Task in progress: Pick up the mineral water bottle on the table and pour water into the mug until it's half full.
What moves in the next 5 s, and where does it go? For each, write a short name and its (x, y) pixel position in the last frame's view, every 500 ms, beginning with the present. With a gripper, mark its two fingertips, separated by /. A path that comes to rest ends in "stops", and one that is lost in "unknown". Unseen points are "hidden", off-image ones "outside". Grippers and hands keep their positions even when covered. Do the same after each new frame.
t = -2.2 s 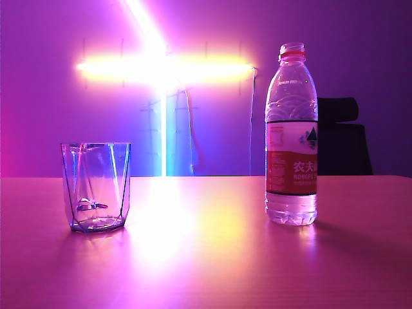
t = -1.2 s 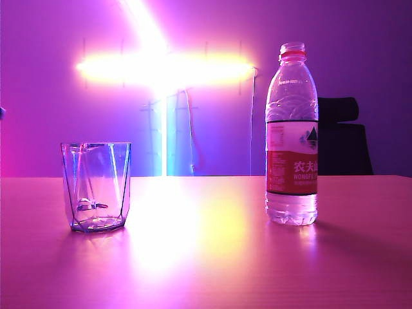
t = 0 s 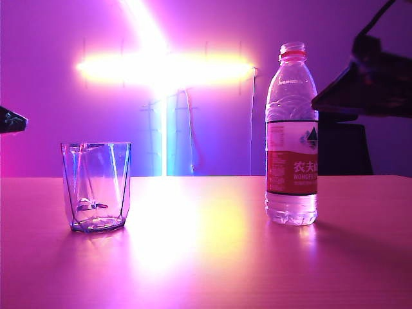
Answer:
clear water bottle with red label: (292, 135) (291, 135) (291, 135) (290, 135) (290, 131) (260, 117) (186, 101) (179, 119) (182, 121) (186, 119) (185, 113)
robot's left gripper: (16, 131)/(16, 131) (16, 131)/(16, 131) (16, 131)/(16, 131) (16, 131)/(16, 131) outside outside outside outside stops
robot's right gripper: (314, 101)/(362, 105) (282, 133)/(328, 133) (265, 129)/(309, 131) (261, 140)/(296, 141) (265, 139)/(295, 140) (230, 110)/(253, 108) (172, 119)/(188, 103) (175, 143)/(180, 119) (186, 147)/(183, 121) (189, 141)/(185, 115) (191, 133)/(185, 107)

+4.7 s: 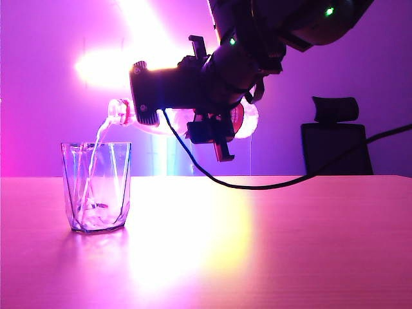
clear water bottle with red label: (185, 115) (186, 112) (187, 108) (191, 108) (194, 108) (194, 108) (191, 112) (204, 95) (243, 94) (256, 119) (258, 131)
robot's right gripper: (189, 137)/(184, 110) (191, 133)/(185, 107) (191, 127)/(185, 101) (198, 126)/(191, 100) (199, 126)/(192, 100) (199, 126)/(192, 100) (189, 139)/(192, 113) (192, 107)/(212, 93) (221, 100)/(246, 104) (229, 124)/(254, 127) (225, 130)/(257, 134)

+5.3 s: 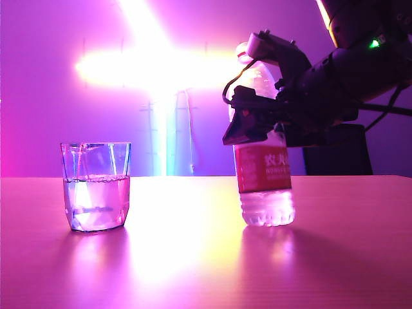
robot's right gripper: (225, 141)/(260, 145) (220, 149)/(264, 155) (225, 155)/(269, 159) (239, 150)/(282, 153) (257, 133)/(302, 138) (286, 98)/(333, 112) (352, 45)/(357, 47) outside outside outside outside

